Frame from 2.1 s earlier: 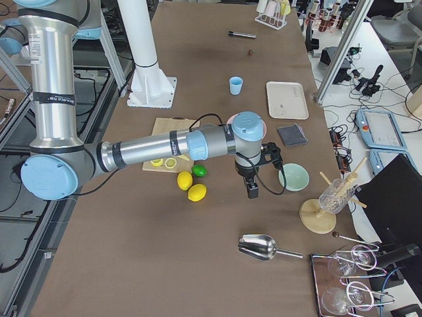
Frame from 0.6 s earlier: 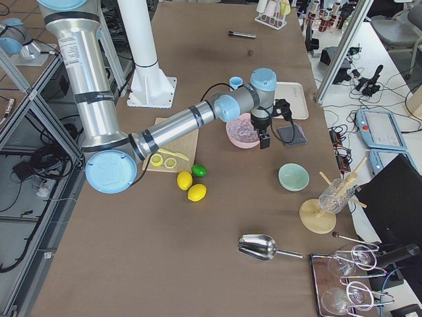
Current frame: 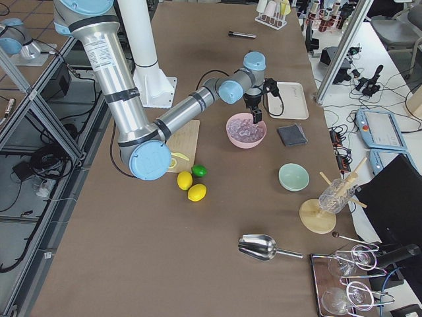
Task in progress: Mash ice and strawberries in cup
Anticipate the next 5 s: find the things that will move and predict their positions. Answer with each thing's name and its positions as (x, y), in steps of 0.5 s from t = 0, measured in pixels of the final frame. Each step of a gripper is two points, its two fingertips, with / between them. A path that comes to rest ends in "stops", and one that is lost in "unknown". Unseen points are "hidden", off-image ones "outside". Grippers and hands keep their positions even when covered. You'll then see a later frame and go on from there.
clear ice cube: (247, 135) (247, 135) (247, 135) (247, 135) (247, 136) (246, 136) (245, 137) (245, 135) (245, 134) (245, 131) (247, 106)
robot's right gripper: (248, 109)/(255, 123) (240, 115)/(248, 127) (242, 123)/(250, 135) (242, 127)/(250, 138) (241, 128)/(248, 139) (240, 127)/(247, 137) (239, 129)/(244, 138) (240, 130)/(244, 137) (240, 131)/(243, 136) (241, 128)/(243, 132) (245, 105)/(246, 108)

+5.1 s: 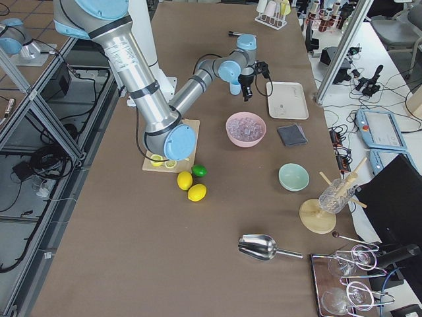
clear ice cube: (247, 100) (244, 92) (241, 84) (239, 78) hidden hidden hidden hidden hidden hidden hidden
robot's right gripper: (245, 98)/(246, 101) (240, 76)/(241, 79) (236, 71)/(237, 73) (238, 77)/(239, 79) (236, 79)/(237, 83) (239, 74)/(240, 82) (249, 76)/(251, 85) (248, 98)/(248, 109) (247, 116)/(244, 127) (242, 118)/(239, 128) (239, 118)/(236, 128)

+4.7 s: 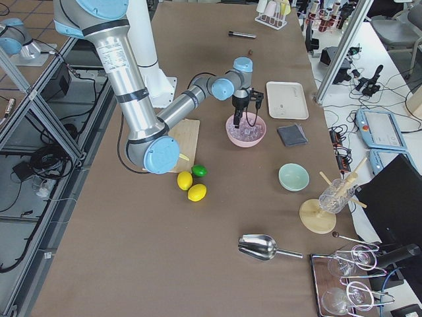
clear ice cube: (237, 128) (237, 128) (237, 129) (237, 129) (237, 128) (236, 127) (236, 127) (236, 127) (236, 125) (237, 121) (238, 118)

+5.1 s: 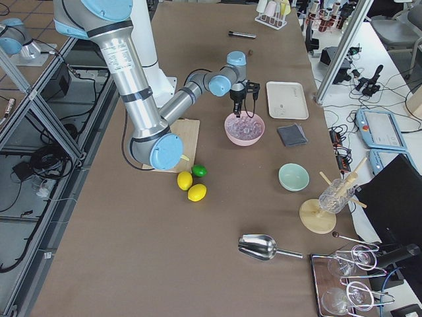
clear ice cube: (238, 117) (240, 104) (241, 91) (243, 78) (239, 78) (235, 79) (232, 79) (235, 80) hidden hidden hidden
robot's right gripper: (239, 114)/(238, 117) (243, 87)/(242, 90) (244, 70)/(243, 72) (243, 76)/(243, 78) (241, 76)/(241, 79) (235, 78)/(234, 80) (233, 78)/(232, 80) (236, 78)/(235, 81) (235, 79)/(235, 81) (237, 75)/(235, 81) (245, 73)/(243, 82)

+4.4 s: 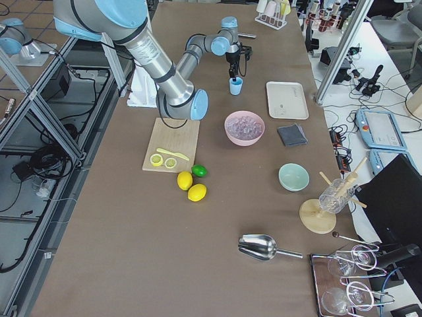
robot's right gripper: (236, 76)/(235, 81) (244, 72)/(241, 81) (249, 90)/(248, 100) (251, 107)/(249, 117) (249, 117)/(247, 127) (246, 121)/(245, 130) (248, 124)/(247, 133) (247, 125)/(246, 134) (247, 127)/(246, 134) (245, 128)/(245, 133) (245, 128)/(245, 131)

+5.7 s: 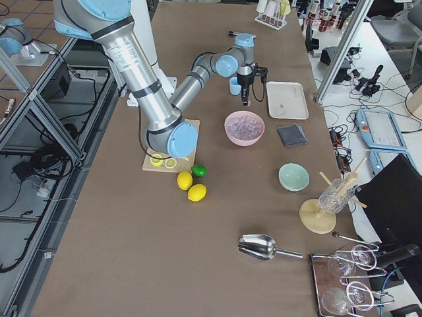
clear ice cube: (247, 104) (245, 85) (243, 74) (240, 77) (237, 80) (235, 81) hidden hidden hidden hidden hidden
robot's left gripper: outside outside outside outside outside outside outside outside/(253, 1) (252, 8)/(252, 12) (255, 24)/(254, 28) (256, 36)/(255, 42)
robot's right gripper: (246, 102)/(245, 105) (244, 79)/(244, 81) (242, 72)/(241, 75) (240, 77)/(239, 79) (235, 77)/(235, 80) (236, 79)/(235, 81) (238, 75)/(237, 84) (254, 65)/(253, 76) (276, 72)/(276, 86) (271, 121)/(276, 138) (249, 166)/(256, 185)

